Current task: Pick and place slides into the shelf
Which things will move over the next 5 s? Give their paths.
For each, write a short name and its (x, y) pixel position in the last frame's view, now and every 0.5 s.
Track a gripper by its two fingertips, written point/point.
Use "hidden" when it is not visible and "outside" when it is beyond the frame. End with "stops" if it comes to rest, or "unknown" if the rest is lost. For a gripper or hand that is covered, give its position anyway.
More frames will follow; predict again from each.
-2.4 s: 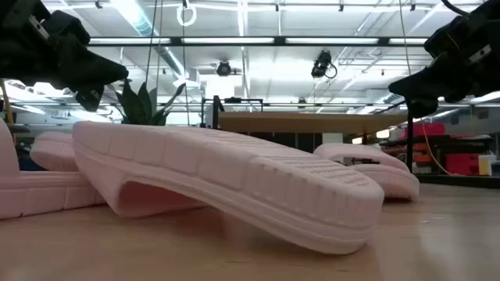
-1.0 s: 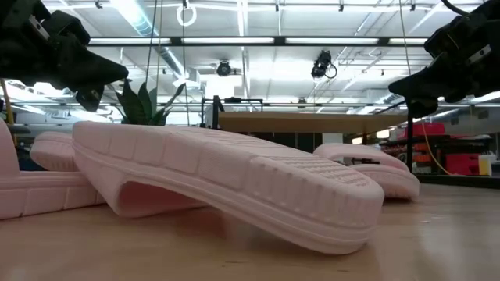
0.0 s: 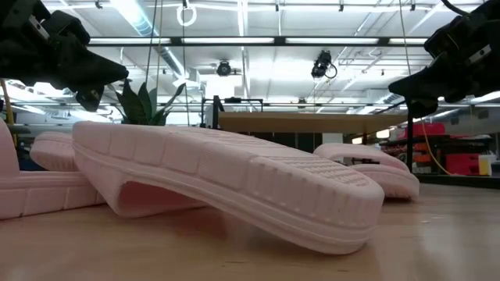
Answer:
robot's right gripper: (390, 89)/(389, 90) (390, 89)/(389, 90) (390, 89)/(389, 90) (390, 89)/(389, 90) (387, 67)/(386, 68) (364, 16)/(363, 17) (340, 87)/(340, 88) (377, 43)/(373, 55) (363, 57)/(346, 68) (363, 124)/(347, 115) (401, 114)/(372, 115)

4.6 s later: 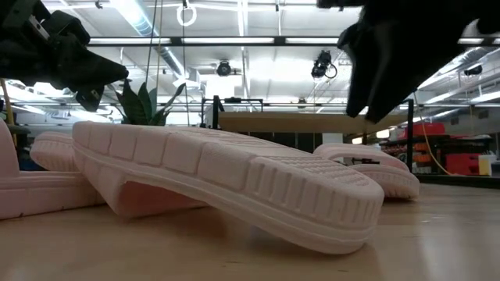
pink slide sandal: (367, 173) (367, 173) (367, 173) (367, 162) (375, 113) (365, 65) (343, 17) (340, 17) (343, 28) (345, 44) (353, 83)
robot's left gripper: (127, 74)/(125, 71) (127, 74)/(125, 71) (126, 74)/(125, 71) (127, 74)/(125, 71) (126, 74)/(125, 71) (127, 74)/(125, 71) (127, 74)/(125, 71) (127, 73)/(125, 70) (129, 27)/(128, 24) outside outside
robot's right gripper: (376, 117)/(356, 113) (402, 131)/(373, 127) (376, 204)/(357, 180) (367, 180)/(366, 178) (380, 72)/(379, 73) outside outside outside outside (349, 8)/(349, 9) (360, 48)/(360, 49)

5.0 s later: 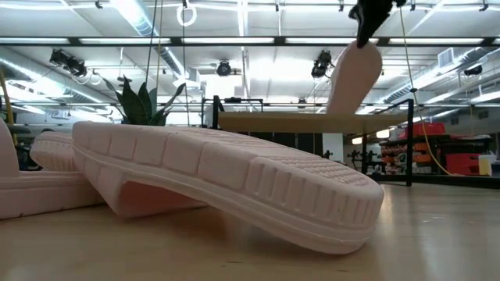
pink slide sandal: (353, 83) (373, 92) (380, 99) stops
robot's left gripper: outside outside outside outside outside outside (130, 9)/outside (102, 2)/outside (98, 78)/(107, 66) (52, 101)/(80, 76) (104, 127)/(127, 104)
robot's right gripper: (360, 48)/(360, 49) (380, 70)/(379, 71) (390, 90)/(387, 91) (395, 93)/(389, 95) (387, 56)/(382, 61) outside outside/(402, 8) outside/(453, 8) outside outside outside

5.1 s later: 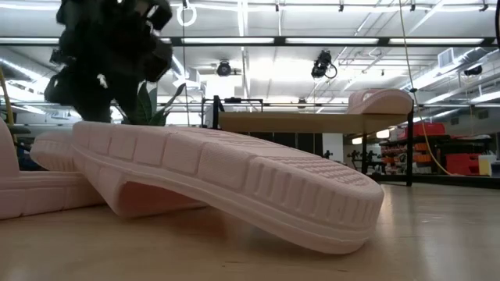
pink slide sandal: (227, 182) (291, 190) (301, 194) (318, 125) (336, 56) (357, 1) (357, 4) (318, 11) (312, 32) (305, 59) (315, 64)
robot's left gripper: (102, 140)/(125, 116) (119, 145)/(141, 106) (105, 158)/(127, 122) (134, 177)/(159, 134) (217, 86)/(220, 80) outside outside outside outside (302, 6)/(302, 6) (313, 16)/(313, 17)

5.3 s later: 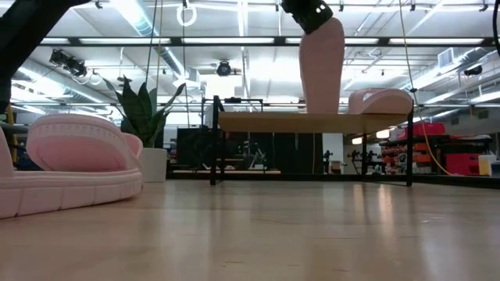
pink slide sandal: (322, 67) (322, 67) (321, 68) (324, 69) (341, 74) (343, 100) (320, 156) (315, 172) stops
robot's left gripper: (315, 22)/(315, 23) (314, 20)/(314, 21) (315, 24)/(315, 24) (315, 23)/(315, 23) (318, 13)/(318, 13) (321, 26)/(321, 26) (323, 46)/(325, 47) (335, 55)/(338, 53) (346, 81)/(357, 73) (377, 62)/(419, 23) (377, 106)/(437, 73)

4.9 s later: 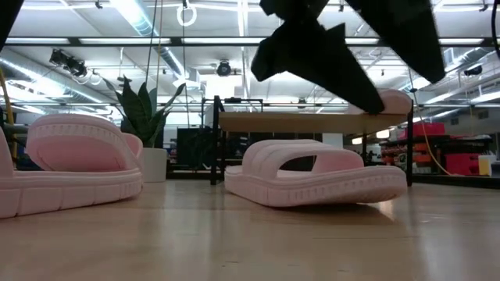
pink slide sandal: (315, 176) (315, 176) (315, 176) (315, 176) (315, 176) (315, 176) (303, 173) (307, 121) (336, 51) (332, 59) (329, 67)
robot's left gripper: (378, 107)/(437, 73) (420, 38)/outside outside outside outside outside outside outside outside outside outside
robot's right gripper: outside outside outside (445, 111)/(382, 87) (426, 179)/(371, 138) (404, 192)/(358, 152) (348, 201)/(326, 170) (349, 109)/(345, 107) outside (352, 8)/(351, 6) (341, 36)/(341, 35)

